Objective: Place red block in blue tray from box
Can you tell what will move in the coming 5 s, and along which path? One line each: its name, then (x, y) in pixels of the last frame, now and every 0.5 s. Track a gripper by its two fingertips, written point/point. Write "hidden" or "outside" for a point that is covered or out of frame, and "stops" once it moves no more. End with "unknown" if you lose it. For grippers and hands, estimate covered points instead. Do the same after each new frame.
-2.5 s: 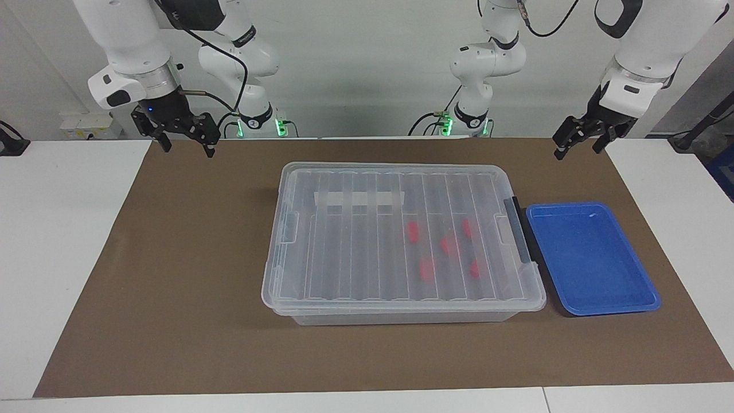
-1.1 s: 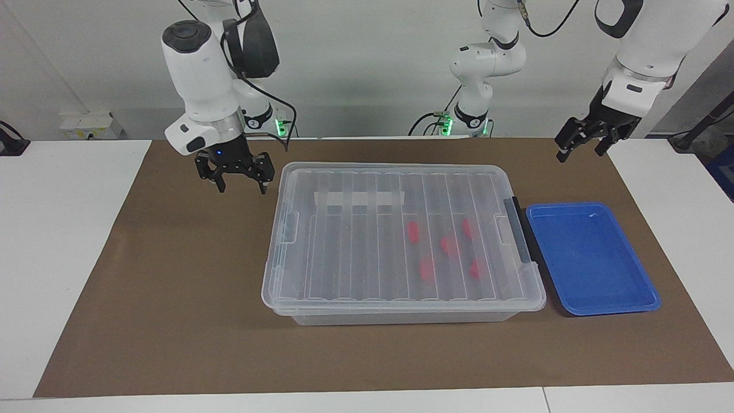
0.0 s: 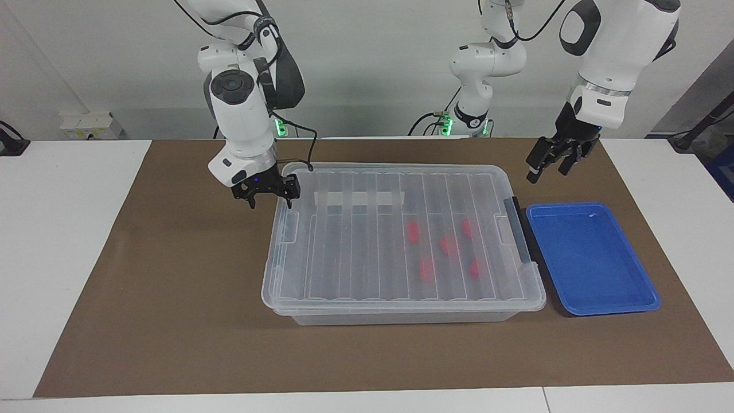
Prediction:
clear plastic box lid: (397, 232) (379, 232) (345, 232) (323, 231) (307, 231) (300, 231) stops
robot's left gripper: (535, 180)/(563, 173) (503, 194)/(533, 187) (492, 217)/(520, 207) (490, 226)/(516, 213) (475, 232)/(500, 218) (472, 234)/(497, 219) (454, 251)/(479, 237) (454, 264)/(478, 250) (448, 262)/(472, 248) (432, 257)/(456, 244) (432, 256)/(454, 244)
robot's right gripper: (255, 206)/(289, 206) (228, 212)/(263, 208) (200, 215)/(235, 207) (176, 214)/(211, 202) (165, 214)/(200, 201) (160, 212)/(195, 200) (158, 191)/(195, 183) (201, 181)/(238, 180) (211, 172)/(249, 174) (194, 153)/(233, 157) (181, 158)/(219, 164)

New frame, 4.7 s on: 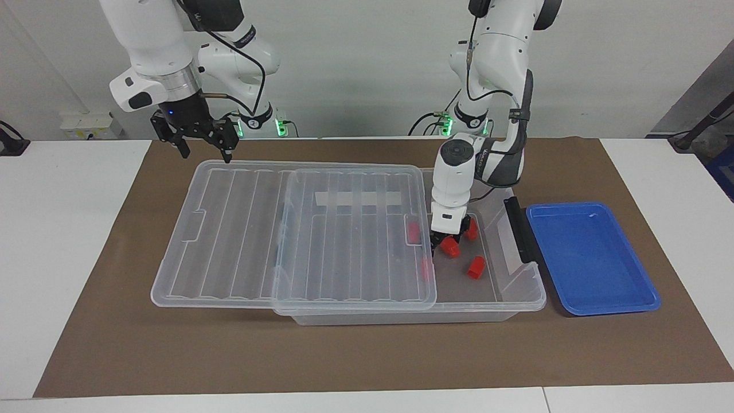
red block: (450, 247) (450, 247) (450, 248) (459, 244) (477, 235) (495, 226) (509, 217) (523, 208) (535, 201) stops
robot's left gripper: (431, 257)/(454, 244) (436, 256)/(451, 247) (440, 254)/(449, 250) (442, 254)/(450, 248) (449, 256)/(455, 248) (485, 232)/(489, 223) (511, 209)/(519, 201) (511, 209)/(519, 201) (523, 202)/(532, 195) stops
robot's right gripper: (188, 155)/(227, 159) (179, 157)/(216, 164) (176, 156)/(214, 162) (176, 156)/(216, 159) (176, 156)/(216, 159) (176, 156)/(214, 159) (176, 175)/(183, 176) (159, 204)/(160, 204) stops

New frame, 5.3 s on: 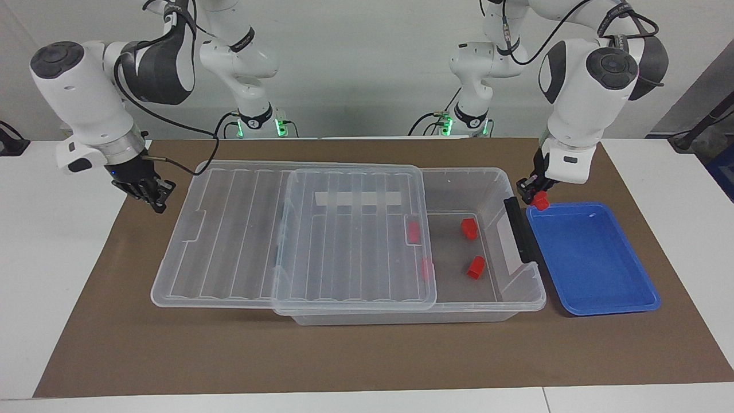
red block: (540, 201) (541, 201) (543, 201) (544, 201) (545, 200) (546, 200) (547, 200) (548, 200) (562, 197) (608, 187) (613, 182)
robot's left gripper: (528, 201)/(539, 195) (529, 201)/(540, 195) (529, 201)/(540, 195) (532, 201)/(544, 195) (533, 200)/(545, 195) (533, 200)/(545, 195) (536, 199)/(549, 195) (536, 199)/(549, 195) (539, 199)/(552, 196) (613, 178)/(627, 178) (601, 179)/(615, 180)

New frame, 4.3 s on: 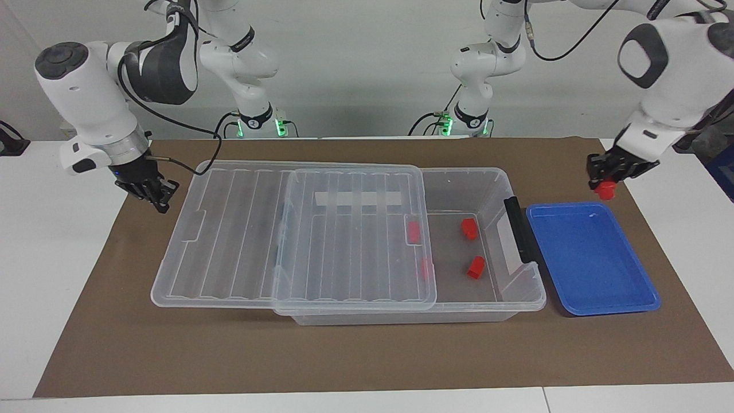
clear plastic box lid: (299, 231) (299, 231) (299, 231) (299, 231) (299, 231) (319, 231) (350, 231) (379, 231) (397, 232) stops
red block: (606, 189) (612, 183) (614, 182) (616, 182) (616, 207) (609, 231) (587, 247) (580, 253) (579, 258) stops
robot's left gripper: (592, 187)/(606, 186) (601, 179)/(615, 180) (601, 179)/(616, 180) (605, 179)/(619, 179) (604, 203)/(618, 202) (604, 230)/(616, 229) (576, 250)/(587, 248) (571, 255)/(582, 253) (569, 260)/(580, 258) stops
robot's right gripper: (164, 209)/(164, 210) (164, 209)/(165, 210) (165, 210)/(166, 210) (160, 218)/(161, 218) (166, 223)/(167, 223) (190, 228)/(190, 228) (225, 225)/(225, 225) (256, 220)/(256, 220) (273, 216)/(273, 216) (273, 216)/(274, 216) (259, 202)/(259, 202)

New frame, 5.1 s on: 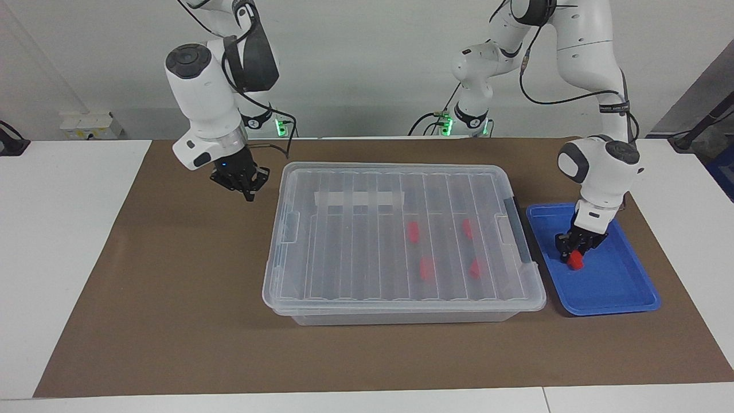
robot's left gripper: (565, 261)/(578, 258) (569, 258)/(584, 255) (598, 214)/(615, 211) (593, 174)/(621, 170) (585, 160)/(623, 156) (560, 139)/(600, 137) (555, 144)/(595, 144) (562, 160)/(600, 158) (553, 161)/(591, 160) (555, 157)/(593, 156) (558, 155)/(596, 154)
robot's right gripper: (251, 199)/(252, 199) (212, 188)/(234, 190) (172, 160)/(209, 166) (161, 153)/(201, 160) (165, 154)/(205, 159) stops

